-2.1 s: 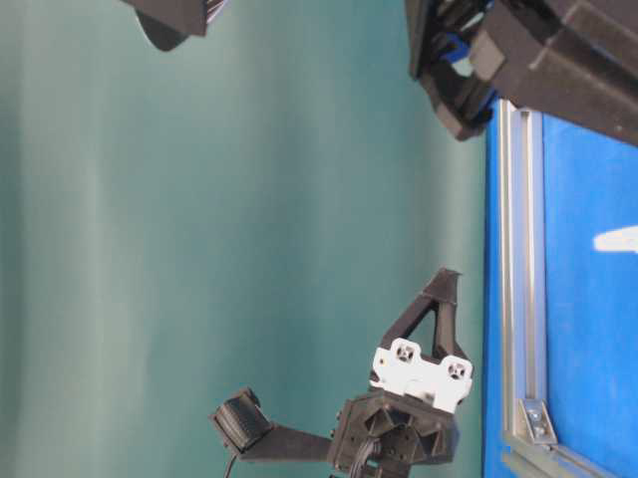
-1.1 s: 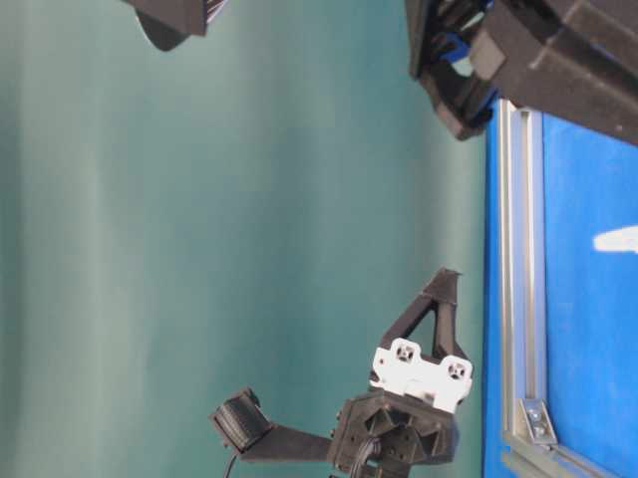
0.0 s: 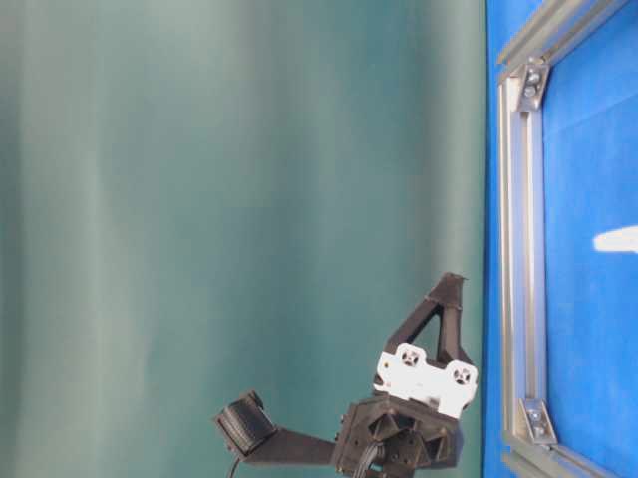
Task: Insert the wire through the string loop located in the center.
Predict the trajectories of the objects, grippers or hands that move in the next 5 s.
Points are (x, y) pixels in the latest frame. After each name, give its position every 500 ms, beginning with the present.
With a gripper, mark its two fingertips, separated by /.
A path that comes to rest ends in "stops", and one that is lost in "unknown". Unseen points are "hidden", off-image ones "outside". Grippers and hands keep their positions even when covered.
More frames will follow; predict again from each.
black USB cable: hidden hidden (626, 152) (620, 159) (620, 159) (620, 159) (620, 159) (620, 175) (623, 216) (631, 266) (634, 284)
right gripper: outside outside (616, 76)/(625, 71) (608, 82)/(618, 75) (608, 82)/(618, 75) (608, 82)/(618, 75) (608, 82)/(618, 75) (608, 97)/(618, 89) (614, 142)/(623, 134) (629, 200)/(634, 194) (634, 221)/(636, 216)

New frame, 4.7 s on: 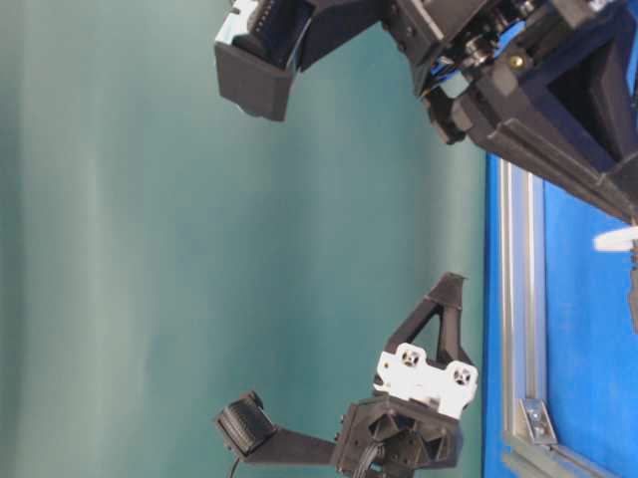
black USB cable: (634, 284) (634, 284) (634, 284) (634, 284) (634, 284) (633, 281) (633, 278) (633, 276) (633, 275) (633, 273) (633, 253)
left gripper: (453, 274)/(457, 276) (467, 273)/(471, 275) (525, 270)/(530, 273) (538, 275)/(544, 279) (543, 280)/(584, 295) (587, 286)/(623, 309) (626, 282)/(636, 307) (633, 280)/(636, 300) (634, 283)/(636, 297) stops
right gripper: (634, 221)/(636, 216) (634, 221)/(636, 216) (634, 221)/(636, 216) (634, 221)/(636, 216) (634, 221)/(636, 216) (632, 222)/(636, 217) (630, 223)/(636, 218) (630, 223)/(636, 218) (630, 223)/(636, 218) (630, 223)/(636, 218) (618, 222)/(636, 201)

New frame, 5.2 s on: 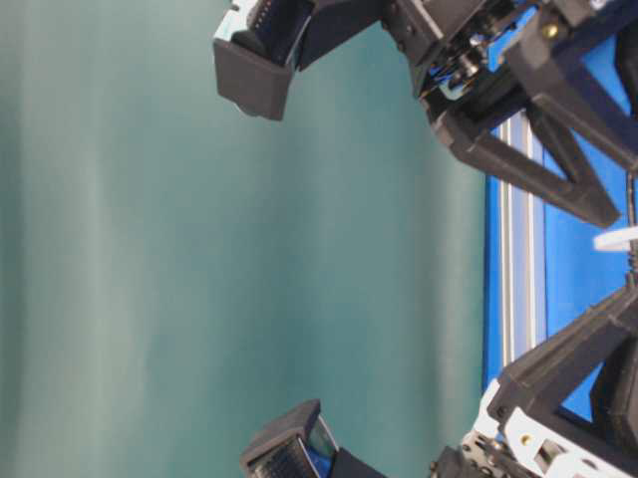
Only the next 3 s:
black USB cable: (633, 239) hidden (622, 387) (635, 458) hidden hidden hidden
left gripper: (634, 287)/(636, 293) (636, 321)/(636, 328) outside outside outside outside outside
right gripper: (610, 221)/(636, 189) (607, 221)/(636, 183) (610, 220)/(636, 182) (610, 214)/(636, 177) (610, 214)/(636, 177) (607, 214)/(636, 177) (515, 202)/(573, 169)

